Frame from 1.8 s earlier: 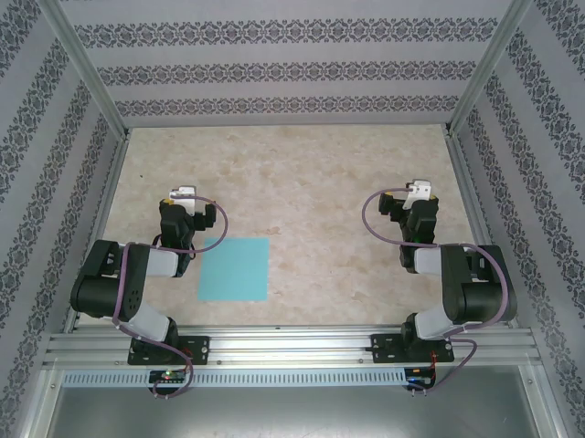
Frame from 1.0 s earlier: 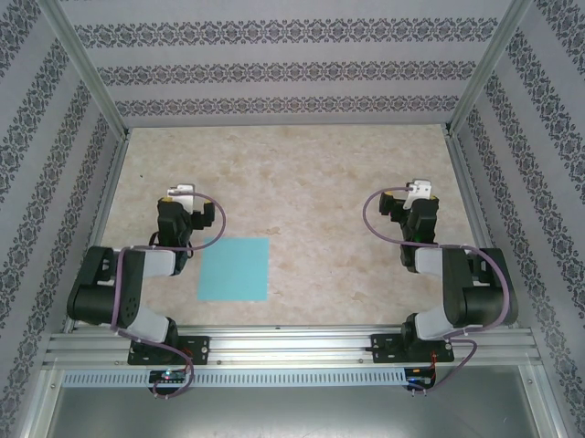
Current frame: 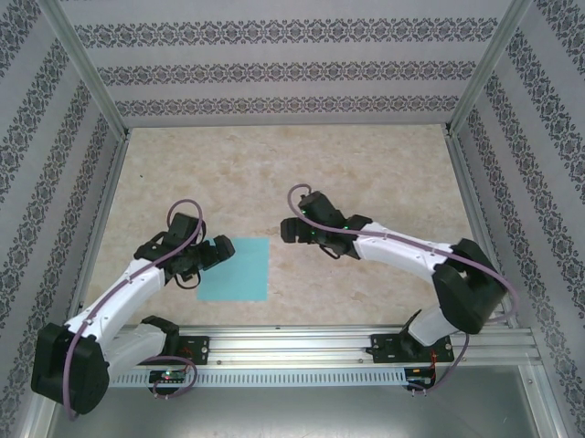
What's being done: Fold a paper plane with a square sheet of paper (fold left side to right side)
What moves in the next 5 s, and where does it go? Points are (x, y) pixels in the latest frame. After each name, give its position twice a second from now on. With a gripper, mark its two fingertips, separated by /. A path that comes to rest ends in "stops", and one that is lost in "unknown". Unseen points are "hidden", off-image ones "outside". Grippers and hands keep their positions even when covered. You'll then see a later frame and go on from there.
light blue paper sheet: (234, 268) (234, 268) (234, 268) (234, 268) (229, 267) (239, 265) (277, 234) (306, 209) (321, 191) (318, 189) (314, 193)
robot's left gripper: (201, 268)/(229, 252) (207, 287)/(230, 270) (208, 290)/(231, 273) (208, 291)/(231, 274) (208, 291)/(230, 274) (208, 278)/(231, 262) (214, 248)/(238, 235) (251, 199)/(269, 194) (277, 180)/(289, 186) (293, 186)/(297, 194) (292, 194)/(292, 195)
robot's right gripper: (286, 229)/(313, 228) (253, 235)/(278, 232) (249, 244)/(274, 240) (243, 250)/(265, 248) (236, 260)/(251, 259) (250, 259)/(256, 260) (281, 228)/(285, 229) (323, 198)/(325, 199) (326, 187)/(328, 186) (325, 190)/(326, 188) (330, 187)/(333, 185)

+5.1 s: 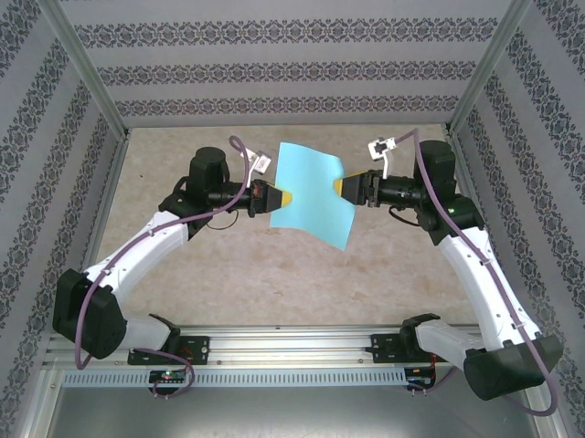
light blue paper sheet: (314, 193) (298, 221) (288, 239) (291, 239) (296, 238) (299, 238) stops
robot's left gripper: (290, 198)/(291, 198) (275, 237)/(275, 237) (264, 240)/(274, 239) (273, 238)/(284, 236) (287, 240)/(299, 238) (289, 237)/(301, 236) (290, 238)/(302, 237) (290, 239)/(302, 237) (279, 233)/(293, 231) (279, 246)/(293, 244) (285, 246)/(297, 244)
robot's right gripper: (333, 185)/(340, 183) (350, 210)/(366, 214) (341, 227)/(354, 232) (329, 226)/(339, 232) (319, 218)/(327, 226) (301, 219)/(307, 226) (293, 215)/(300, 222) (294, 221)/(295, 222) (300, 224)/(300, 224) (307, 223)/(307, 224) (313, 221)/(318, 225)

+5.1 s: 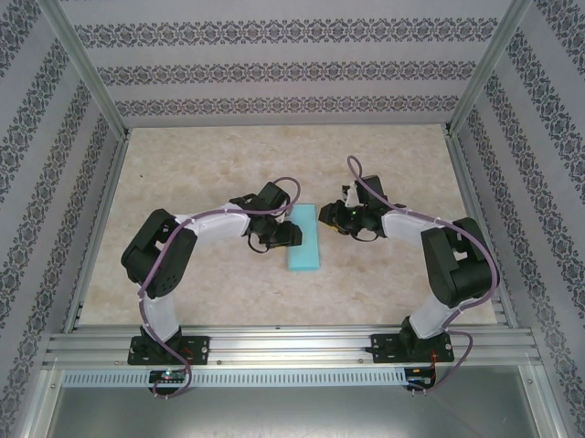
robot's right gripper: (318, 219)/(324, 223) (327, 226)/(335, 231) (327, 226)/(335, 231) (327, 226)/(335, 231) (327, 227)/(335, 231) (327, 227)/(334, 232) (321, 230)/(329, 235) (314, 238)/(319, 241) (314, 239)/(318, 241) (310, 241)/(313, 243) (310, 244)/(314, 246)

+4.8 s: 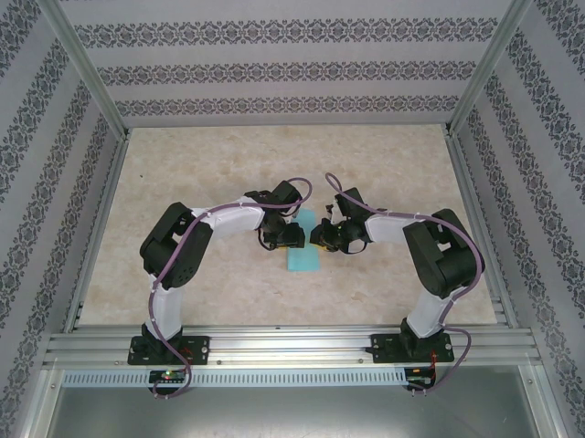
robot's right gripper: (309, 243)/(313, 245) (310, 244)/(313, 246) (310, 244)/(313, 246) (310, 244)/(313, 246) (310, 244)/(313, 246) (309, 243)/(313, 245) (306, 229)/(308, 230) (299, 222)/(300, 222) (301, 226)/(302, 226) stops

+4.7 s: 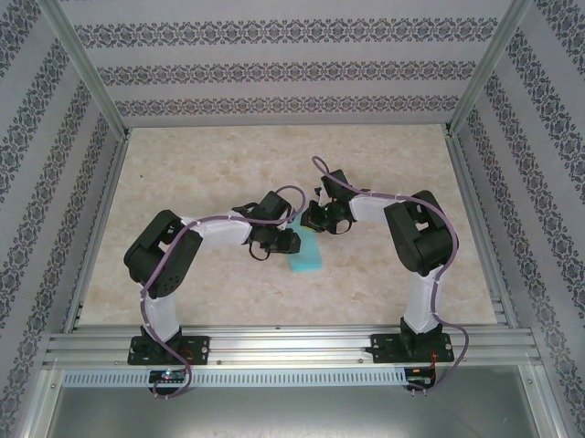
robot's left gripper: (289, 250)/(296, 250) (292, 256)/(300, 256) (296, 262)/(304, 263) (304, 272)/(312, 273) (309, 282)/(317, 284) (291, 259)/(299, 259) (292, 252)/(299, 251) (306, 248)/(313, 247) (307, 249)/(314, 248) stops
robot's right gripper: (301, 226)/(302, 227) (301, 227)/(302, 227) (300, 228)/(301, 228) (300, 228)/(301, 229) (300, 228)/(301, 229) (300, 227)/(303, 229) (313, 220)/(319, 222) (327, 242)/(331, 244) (322, 257)/(326, 258) stops

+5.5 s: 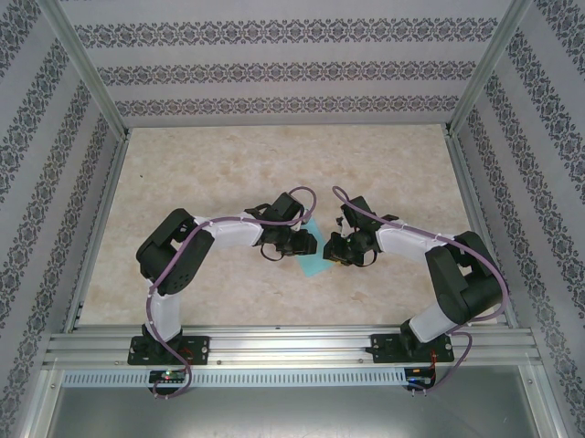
robot's left gripper: (307, 252)/(314, 252) (307, 253)/(314, 253) (306, 253)/(314, 252) (303, 250)/(311, 249) (292, 241)/(301, 240) (277, 231)/(288, 230) (285, 231)/(293, 230) (289, 228)/(297, 227) (286, 228)/(295, 228) (275, 217)/(285, 217) (266, 213)/(277, 212)

